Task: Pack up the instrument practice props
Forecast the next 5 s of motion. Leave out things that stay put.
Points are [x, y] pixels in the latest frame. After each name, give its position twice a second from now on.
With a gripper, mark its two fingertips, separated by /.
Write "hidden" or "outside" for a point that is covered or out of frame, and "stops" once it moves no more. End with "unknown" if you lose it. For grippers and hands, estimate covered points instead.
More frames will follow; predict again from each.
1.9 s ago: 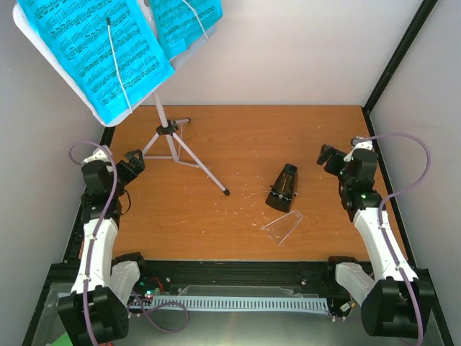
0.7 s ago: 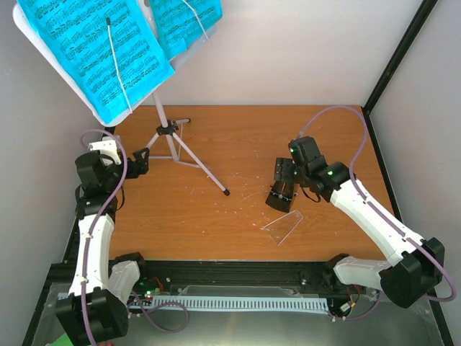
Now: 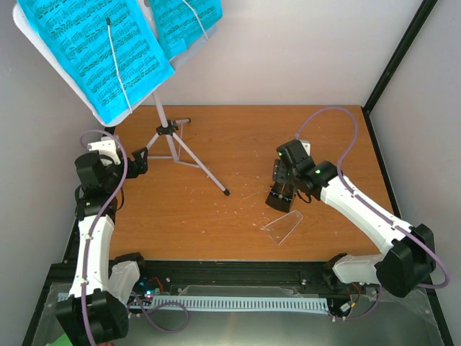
black metronome: [282, 188] [280, 188] [269, 190] [249, 201] [241, 208] [237, 213] [234, 216] stops
robot's left gripper: [121, 152]/[146, 149] [122, 152]/[146, 149] [122, 152]/[147, 149] [119, 152]/[145, 149] [111, 156]/[138, 149] [121, 156]/[144, 151] [175, 181]/[185, 177] [207, 204]/[215, 201] [211, 203]/[219, 200] [221, 200]/[228, 197] [217, 188]/[227, 185]
robot's right gripper: [278, 168]/[301, 171] [278, 171]/[295, 173] [268, 174]/[284, 174] [242, 185]/[257, 184] [226, 201]/[244, 197] [229, 180]/[260, 174] [263, 202]/[285, 205] [260, 217]/[274, 220] [250, 224]/[262, 225] [248, 222]/[260, 224] [259, 215]/[278, 216]

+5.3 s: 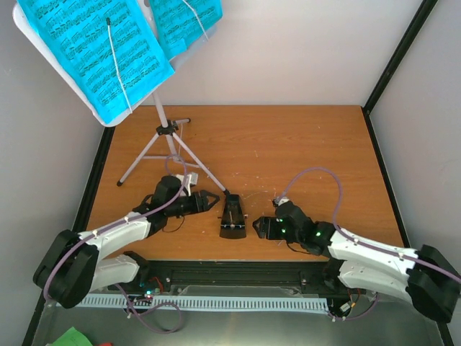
robot's left gripper: [208, 201]/[219, 198] [212, 212]/[222, 209] [221, 203]/[230, 201] [196, 159]/[213, 162] [165, 155]/[189, 158] [165, 155]/[189, 159] [167, 156]/[190, 160] stops
robot's right gripper: [254, 223]/[271, 224] [246, 227]/[260, 226] [249, 223]/[267, 222] [247, 214]/[266, 201] [231, 216]/[245, 189] [229, 219]/[243, 194] [230, 211]/[241, 193] stops

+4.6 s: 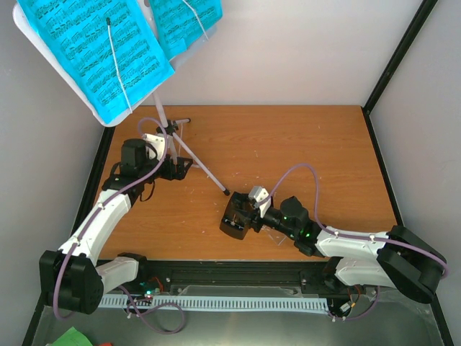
robot's left gripper: [170, 157]/[192, 161] [170, 157]/[192, 162] [171, 157]/[192, 162] [171, 157]/[192, 162] [172, 157]/[192, 162] [172, 157]/[192, 162] [193, 163]/[208, 174] [217, 192]/[227, 208] [223, 198]/[234, 214] [229, 198]/[237, 211] [231, 197]/[238, 208]
robot's right gripper: [232, 209]/[241, 196] [232, 209]/[242, 196] [233, 209]/[242, 196] [232, 206]/[242, 194] [231, 205]/[241, 193] [230, 204]/[241, 191] [239, 197]/[259, 176] [260, 192]/[285, 178] [265, 192]/[290, 179] stops

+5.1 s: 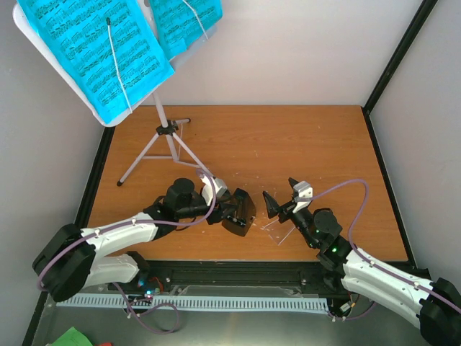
robot's left gripper: [232, 198]/[238, 208] [226, 198]/[237, 215] [219, 217]/[231, 228] [227, 212]/[238, 223] [223, 209]/[236, 219] [215, 158]/[235, 162] [210, 164]/[231, 169] [208, 163]/[229, 171] [204, 170]/[225, 177] stops
robot's right gripper: [264, 191]/[289, 179] [267, 191]/[292, 181] [263, 212]/[279, 211] [256, 212]/[270, 211] [259, 202]/[278, 201] [275, 198]/[299, 199] [288, 197]/[312, 205] [294, 206]/[311, 217] [289, 217]/[301, 225] [292, 220]/[297, 223] [297, 217]/[297, 218]

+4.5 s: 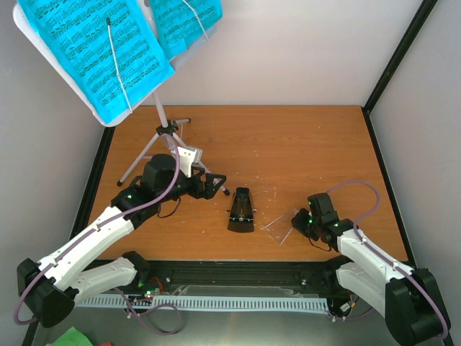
clear plastic metronome cover: [282, 226] [282, 226] [282, 226] [283, 223] [287, 210] [291, 197] [295, 191] [297, 187] stops
robot's left gripper: [204, 170]/[225, 177] [201, 170]/[222, 177] [200, 170]/[221, 177] [200, 171]/[221, 177] [200, 171]/[220, 178] [218, 156]/[238, 166] [264, 175]/[283, 190] [276, 179]/[289, 191] [277, 183]/[286, 191] [282, 187]/[283, 189] [283, 189]/[285, 190]
robot's right gripper: [293, 220]/[297, 223] [296, 217]/[297, 218] [289, 219]/[297, 224] [290, 219]/[296, 222] [292, 219]/[293, 219] [302, 192]/[303, 193] [308, 180]/[308, 180] [308, 181]/[309, 182] stops

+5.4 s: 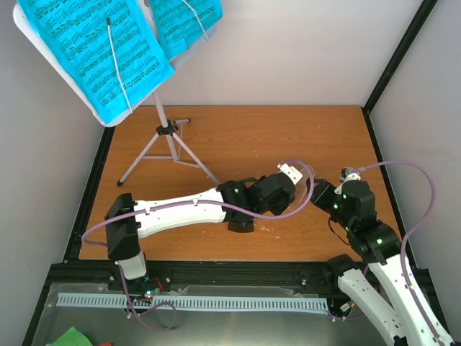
clear plastic metronome cover: [297, 187] [290, 185] [284, 182] [282, 182] [282, 183] [282, 186] [282, 187] [277, 194] [273, 205] [272, 211] [273, 213]
robot's left gripper: [282, 187]/[284, 189] [264, 176]/[266, 177] [265, 183]/[265, 184] [266, 186]/[266, 187] [266, 187]/[266, 188] [267, 188]/[266, 188] [267, 187]/[266, 189] [253, 187]/[254, 191] [228, 207]/[239, 208] [224, 219]/[238, 220] [227, 220]/[241, 223]
robot's right gripper: [309, 180]/[320, 187] [301, 174]/[319, 175] [286, 171]/[286, 161] [293, 176]/[286, 162] [293, 176]/[286, 163] [293, 178]/[285, 164] [292, 177]/[287, 166] [283, 184]/[283, 175] [274, 195]/[280, 190] [271, 205]/[279, 203] [274, 205]/[282, 203]

